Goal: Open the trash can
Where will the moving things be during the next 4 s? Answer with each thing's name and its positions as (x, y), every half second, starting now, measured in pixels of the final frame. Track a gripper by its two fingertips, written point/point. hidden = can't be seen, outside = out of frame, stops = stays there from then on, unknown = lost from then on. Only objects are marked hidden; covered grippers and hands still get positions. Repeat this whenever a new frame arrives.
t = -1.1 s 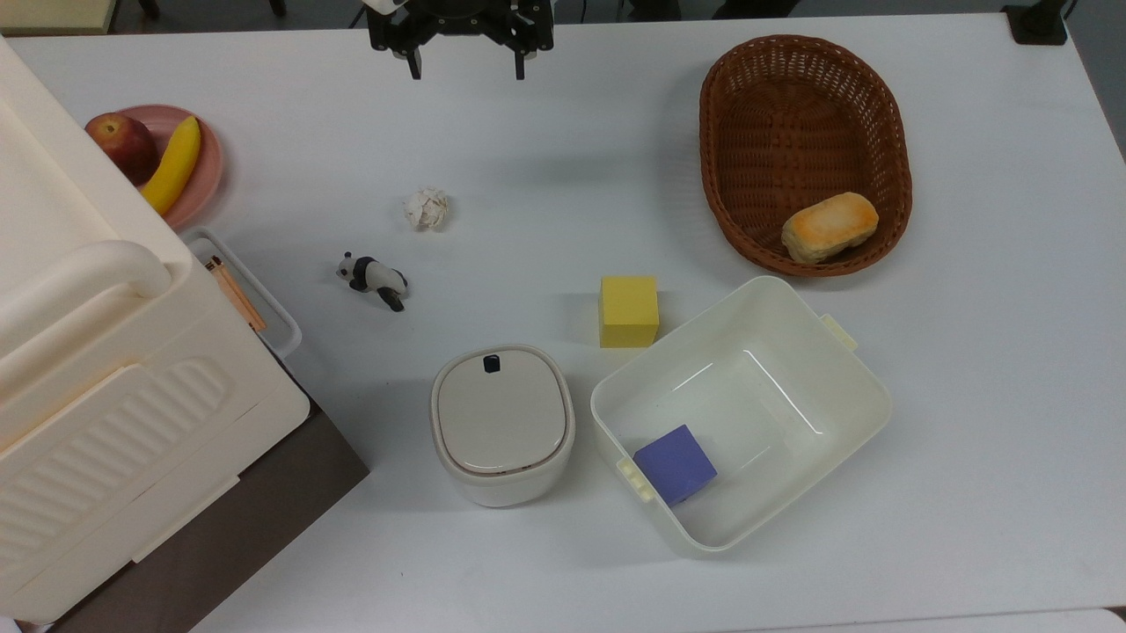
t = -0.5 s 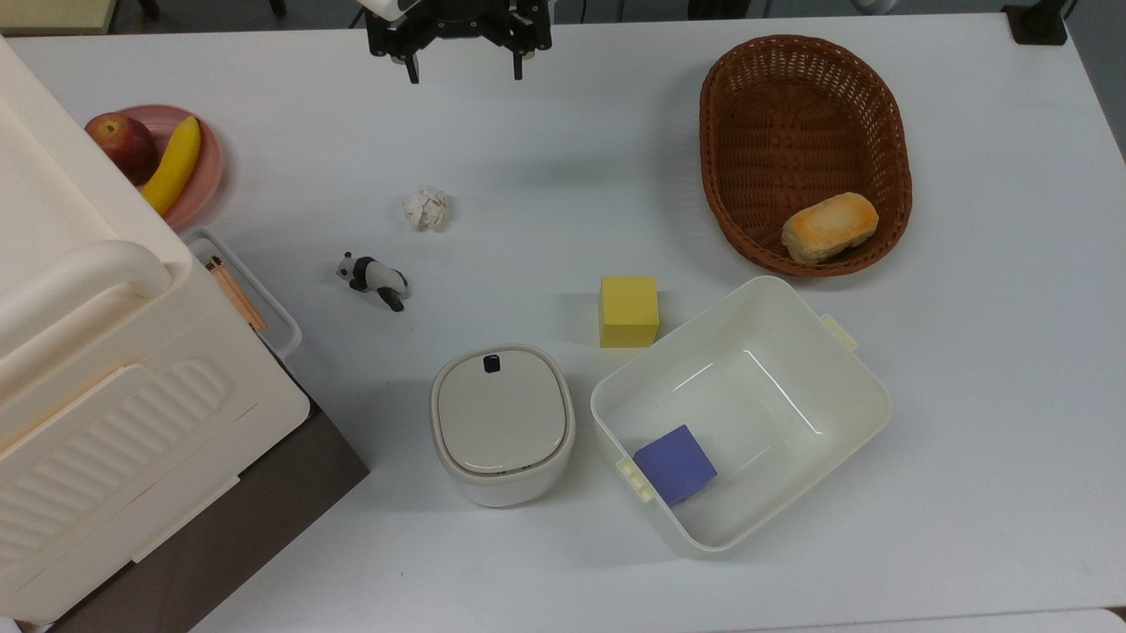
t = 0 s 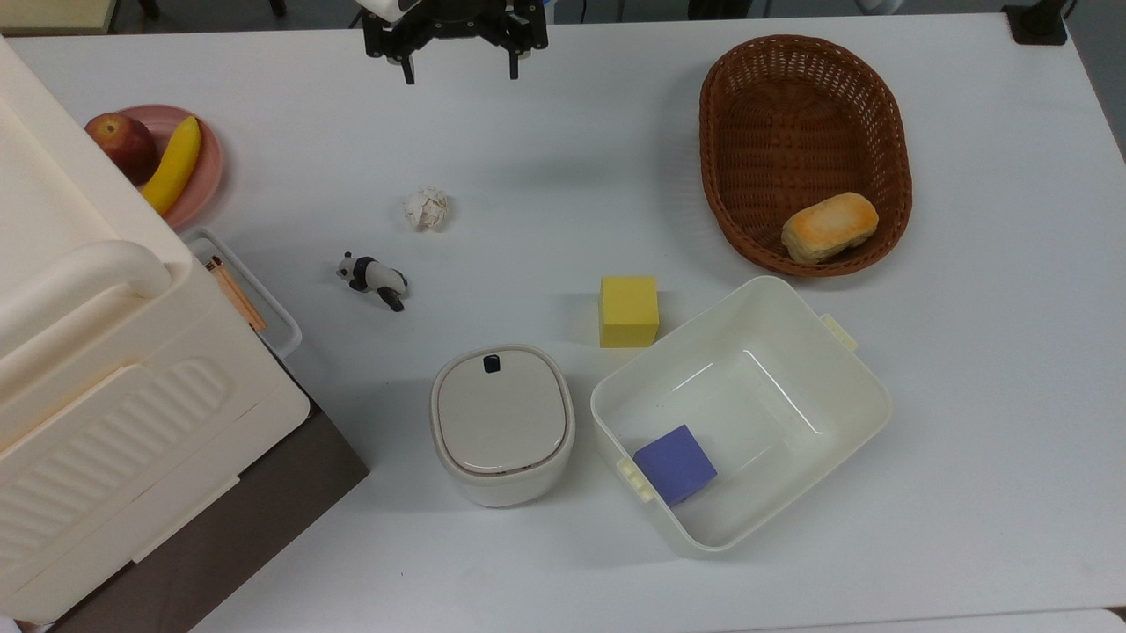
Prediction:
gripper: (417, 72)/(512, 67) (429, 76)/(512, 70) (428, 74)/(501, 70) (458, 178)/(472, 177) (446, 311)/(460, 311) (463, 361)/(477, 362) (477, 373)/(491, 373) (478, 375)/(493, 375) (432, 214)/(467, 214)

